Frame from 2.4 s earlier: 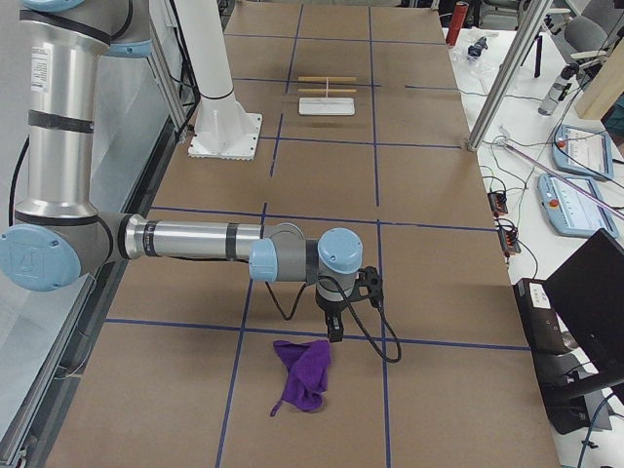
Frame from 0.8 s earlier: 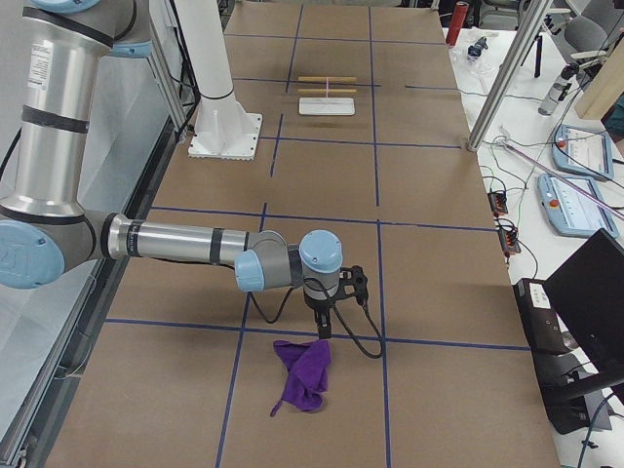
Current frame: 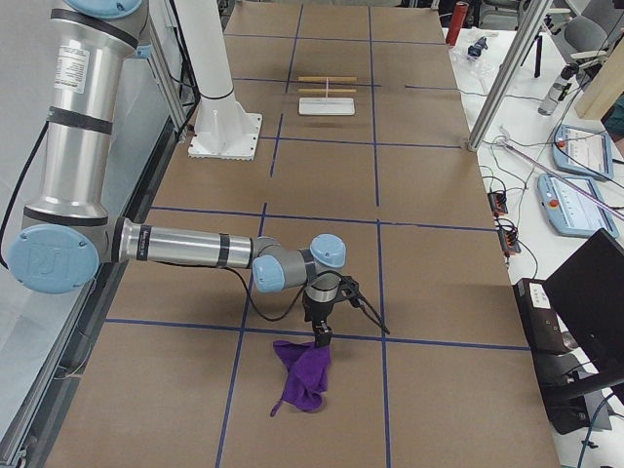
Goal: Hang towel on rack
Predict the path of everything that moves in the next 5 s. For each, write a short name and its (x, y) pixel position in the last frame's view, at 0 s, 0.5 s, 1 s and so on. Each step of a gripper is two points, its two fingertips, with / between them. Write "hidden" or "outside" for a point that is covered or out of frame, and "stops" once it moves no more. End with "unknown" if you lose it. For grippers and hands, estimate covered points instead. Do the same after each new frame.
purple towel: (304, 373) (305, 373) (305, 373) (318, 358) (340, 313) (357, 246) (362, 189) (353, 144) (345, 119) (337, 111) (338, 106)
robot's left gripper: outside outside outside outside outside outside (365, 14)/(366, 15) (357, 45)/(366, 45) (345, 73)/(360, 74) (350, 84)/(368, 82) (346, 89)/(365, 85)
robot's right gripper: (308, 321)/(318, 346) (306, 335)/(316, 356) (315, 348)/(315, 349) (327, 345)/(327, 345) (340, 279)/(340, 280) (361, 205)/(361, 206) (367, 133)/(367, 133) (356, 93)/(356, 93) (345, 79)/(345, 80) (338, 74)/(338, 74) (338, 69)/(338, 69)

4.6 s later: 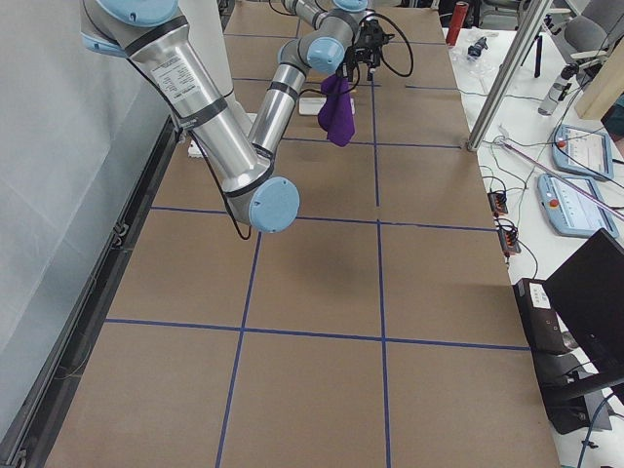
purple towel: (336, 110) (338, 105) (340, 100) (341, 98) (340, 97) (339, 97) (337, 95) (335, 93) (335, 89) (336, 85) (337, 80)
robot's left gripper: (350, 85)/(368, 83) (346, 89)/(365, 85) (343, 95)/(363, 90) (341, 101)/(358, 96) (343, 103)/(353, 100) (347, 102)/(348, 102) (346, 95)/(347, 94) (343, 85)/(344, 84) (336, 74)/(337, 74) stops
robot's right gripper: (338, 73)/(338, 74) (338, 68)/(339, 69) (339, 64)/(339, 65) (340, 61)/(340, 61) (340, 60)/(340, 61) (341, 61)/(341, 62) (342, 65)/(343, 73) (349, 66)/(352, 92) (353, 81)/(356, 108) stops

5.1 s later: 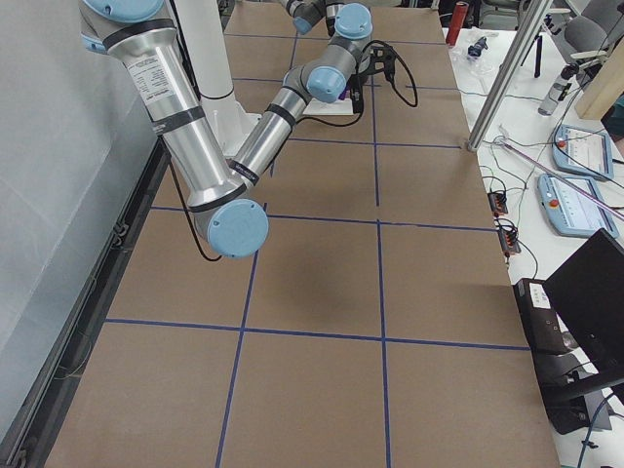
robot's left gripper: (339, 71)/(340, 71) (338, 73)/(345, 73) (350, 56)/(364, 53) (359, 33)/(368, 32) (360, 12)/(359, 15) outside outside outside outside stops
robot's right gripper: (354, 85)/(357, 111) (355, 84)/(357, 111) (357, 90)/(359, 116) (366, 141)/(365, 168) (362, 217)/(367, 246) (352, 286)/(362, 318) (341, 317)/(352, 351) (350, 303)/(361, 337) (350, 294)/(361, 327) (346, 296)/(357, 329) (343, 296)/(354, 329)

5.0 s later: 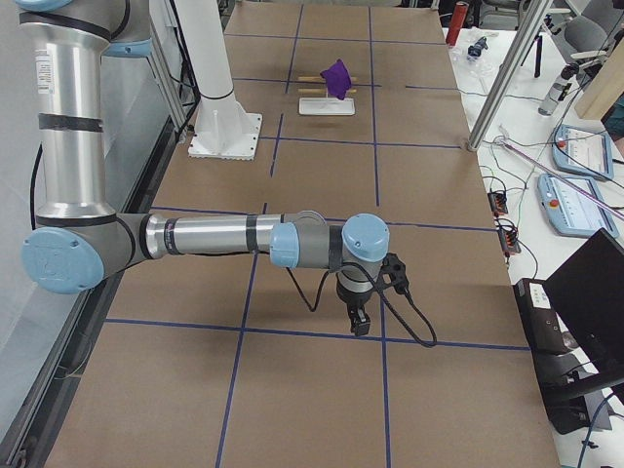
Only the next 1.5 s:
robot's right gripper: (343, 296)/(354, 329) (342, 295)/(354, 328) (340, 292)/(352, 325) (329, 292)/(340, 324)

